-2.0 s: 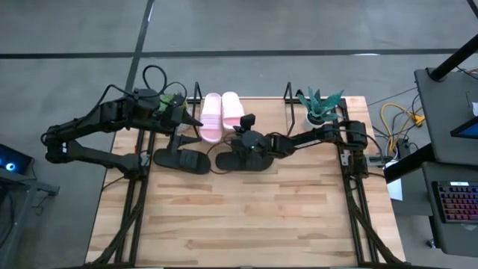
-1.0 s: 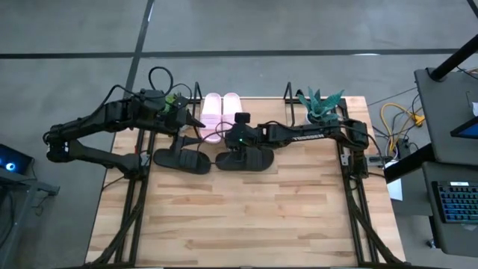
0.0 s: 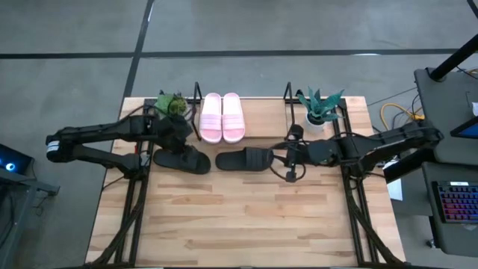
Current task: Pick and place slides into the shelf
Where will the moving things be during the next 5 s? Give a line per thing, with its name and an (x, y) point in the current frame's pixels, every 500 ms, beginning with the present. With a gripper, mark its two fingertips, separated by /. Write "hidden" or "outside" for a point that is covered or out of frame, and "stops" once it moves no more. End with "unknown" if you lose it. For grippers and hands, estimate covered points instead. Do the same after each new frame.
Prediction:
black slide sandal: (182, 161) (182, 161) (182, 161) (182, 161) (184, 161) (187, 161) (200, 145) (212, 129) (219, 125) (225, 123) (226, 123)
robot's left gripper: (193, 152)/(199, 157) (183, 161)/(191, 163) (172, 161)/(181, 164) (182, 163)/(190, 166) (190, 169)/(193, 170) (198, 168)/(198, 168) (207, 153)/(207, 154) (222, 141)/(222, 141) (233, 140)/(233, 140) stops
robot's right gripper: (269, 154)/(269, 149) (271, 155)/(271, 151) (271, 155)/(271, 151) (271, 155)/(271, 151) (271, 155)/(271, 151) (271, 154)/(272, 151) (271, 151)/(271, 147) (270, 145)/(271, 137) (250, 140)/(254, 124) (246, 131)/(249, 121) (250, 125)/(251, 123)

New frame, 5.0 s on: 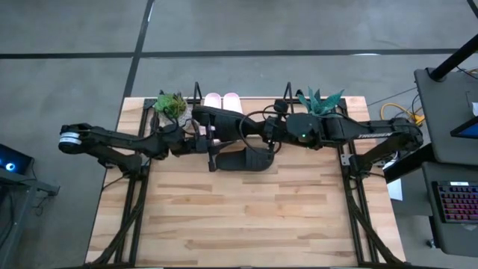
black slide sandal: (226, 123) (241, 123) (257, 126) (265, 131) (264, 131) (259, 137) (260, 137) (259, 137) (256, 136) (256, 121) (260, 113)
robot's left gripper: (236, 140)/(236, 141) (230, 133)/(232, 150) (219, 144)/(223, 158) (232, 155)/(237, 162) (243, 158)/(246, 158) (256, 146)/(256, 142) (259, 144)/(257, 140) (261, 142)/(260, 140) (261, 136)/(261, 136) (252, 111)/(252, 111) (250, 91)/(250, 91)
robot's right gripper: (250, 125)/(251, 123) (267, 121)/(267, 119) (285, 126)/(285, 125) (292, 127)/(292, 125) (290, 128)/(291, 126) (282, 135)/(283, 133) (282, 135)/(283, 134) (279, 138)/(279, 137) (278, 138)/(279, 133) (295, 112)/(298, 106) (293, 113)/(296, 108)

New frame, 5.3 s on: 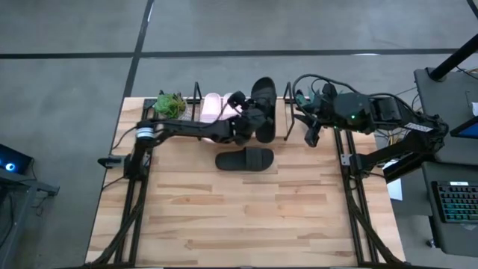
black slide sandal: (264, 110) (259, 111) (254, 111) (253, 114) (253, 117) stops
robot's left gripper: (256, 94)/(256, 94) (251, 97)/(251, 97) (247, 97)/(247, 97) (246, 98)/(246, 98) (248, 100)/(249, 102) (247, 101)/(252, 109) (245, 106)/(249, 115) (242, 150)/(245, 156) (245, 150)/(250, 156) (244, 154)/(250, 159) (246, 155)/(252, 160)

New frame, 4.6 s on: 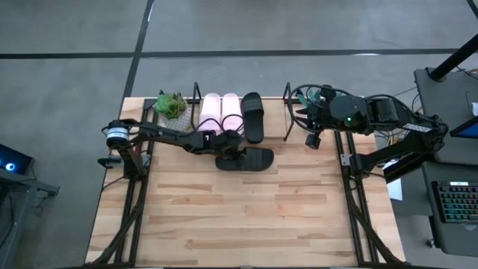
black slide sandal: (245, 160) (246, 160) (246, 160) (250, 160) (250, 144) (248, 131) (247, 119) (247, 113) (248, 108) (252, 109) (254, 111)
robot's left gripper: (243, 155)/(249, 159) (246, 156)/(252, 160) (252, 160)/(256, 164) (255, 165)/(255, 165) (256, 152)/(256, 152) (248, 141)/(248, 141) (250, 128)/(250, 128) (252, 121)/(252, 121) (252, 121)/(252, 121) (258, 123)/(258, 123) (259, 127)/(259, 129)
robot's right gripper: (295, 117)/(296, 113) (295, 117)/(296, 113) (295, 117)/(296, 113) (295, 117)/(296, 113) (295, 116)/(296, 112) (295, 113)/(297, 109) (286, 118)/(287, 113) (278, 116)/(283, 103) (278, 116)/(282, 102) (274, 111)/(277, 100) (278, 106)/(278, 104)

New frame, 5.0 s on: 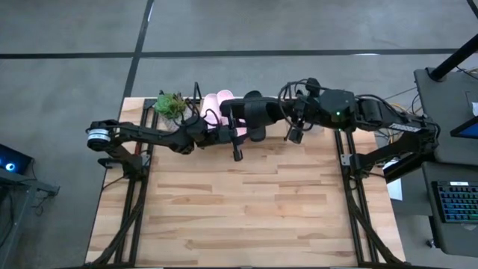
black slide sandal: (254, 111) (266, 109) (267, 110) (265, 116) (267, 117) (269, 119) (263, 113) (266, 112) (270, 112) (274, 111) (276, 111)
robot's left gripper: (259, 127)/(259, 129) (253, 125)/(254, 141) (251, 127)/(252, 131) (263, 121)/(260, 119) (270, 118)/(268, 117) (270, 116)/(270, 116) (258, 103)/(258, 103) (256, 96)/(256, 96) (264, 94)/(264, 94) stops
robot's right gripper: (278, 106)/(278, 104) (290, 99)/(290, 97) (288, 101)/(288, 100) (284, 107)/(285, 106) (285, 109)/(285, 108) (285, 108)/(286, 104) (296, 80)/(303, 72) stops

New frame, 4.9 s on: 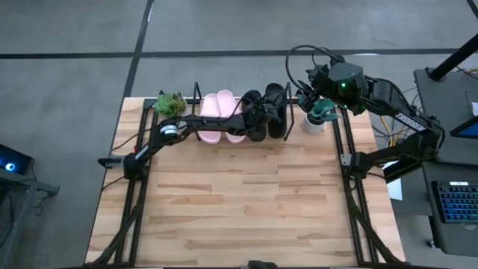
robot's left gripper: (266, 96)/(266, 96) (266, 97)/(267, 98) (267, 99)/(273, 108) (268, 106)/(271, 117) (256, 159)/(256, 160) (196, 154)/(196, 154) (186, 161)/(186, 162) stops
robot's right gripper: (299, 80)/(305, 72) (299, 80)/(305, 72) (299, 80)/(305, 72) (299, 80)/(305, 73) (298, 88)/(304, 81) (288, 95)/(293, 88) (282, 104)/(285, 97) (295, 145)/(295, 138) (284, 153)/(285, 149) (298, 133)/(298, 133) (307, 151)/(307, 151)

